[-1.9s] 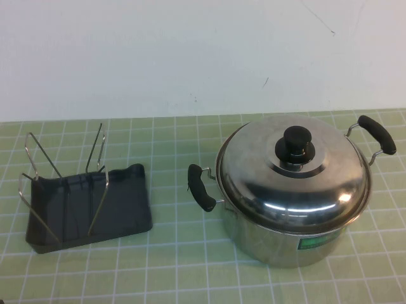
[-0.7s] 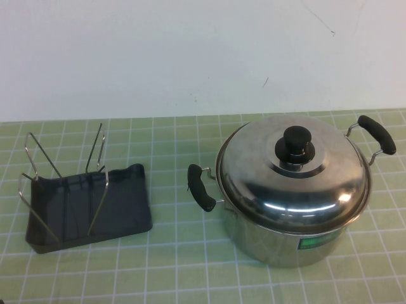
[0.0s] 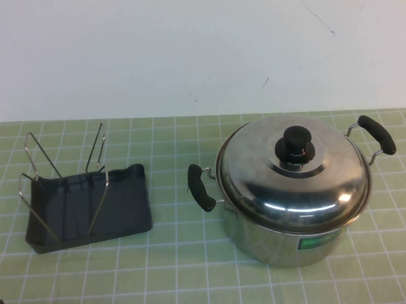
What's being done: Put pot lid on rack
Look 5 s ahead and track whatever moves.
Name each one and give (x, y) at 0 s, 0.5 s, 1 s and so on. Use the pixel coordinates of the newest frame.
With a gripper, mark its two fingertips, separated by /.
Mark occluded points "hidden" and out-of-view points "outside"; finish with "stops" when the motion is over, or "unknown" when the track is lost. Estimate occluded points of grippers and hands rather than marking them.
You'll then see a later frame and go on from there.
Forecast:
steel pot lid with black knob: (294, 172) (294, 172) (294, 172) (294, 172) (294, 172) (294, 172) (294, 172) (294, 172) (294, 172) (288, 151) (207, 127)
robot's left gripper: outside outside outside outside outside outside (9, 176)/(9, 176) (27, 182)/(27, 182) (39, 190)/(39, 190) (50, 191)/(50, 191) (59, 197)/(41, 178)
robot's right gripper: outside outside outside outside outside outside (338, 117)/(339, 116) (283, 120)/(312, 90) (270, 144)/(287, 124) (272, 124)/(285, 110) (205, 76)/(216, 52)

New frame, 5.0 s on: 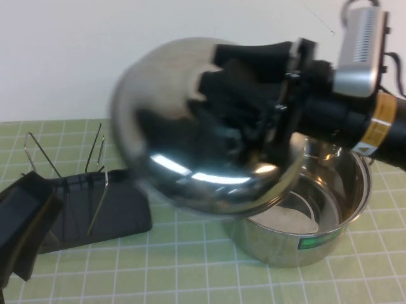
steel pot lid with black knob: (207, 127) (98, 184) (71, 196) (51, 170) (37, 130) (62, 148) (77, 157) (74, 160) stops
robot's left gripper: (59, 197)/(41, 178) (66, 198)/(39, 178) (58, 195)/(49, 192) (39, 161)/(35, 158) (59, 125)/(65, 123) (90, 151)/(97, 150) (97, 165)/(117, 168) (46, 111)/(71, 120) outside outside (37, 250)/(37, 250)
robot's right gripper: (205, 76)/(216, 52) (58, 132)/(70, 91) (46, 151)/(57, 111) (30, 132)/(46, 44) (177, 172)/(176, 169) (191, 177)/(191, 175) (192, 181)/(192, 181) (186, 123)/(186, 123) outside outside outside

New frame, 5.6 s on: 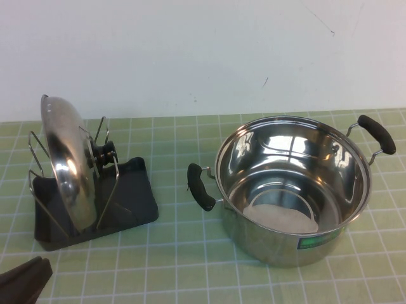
robot's left gripper: (44, 264)/(45, 264) (49, 292)/(49, 292) (1, 297)/(1, 297) outside stops

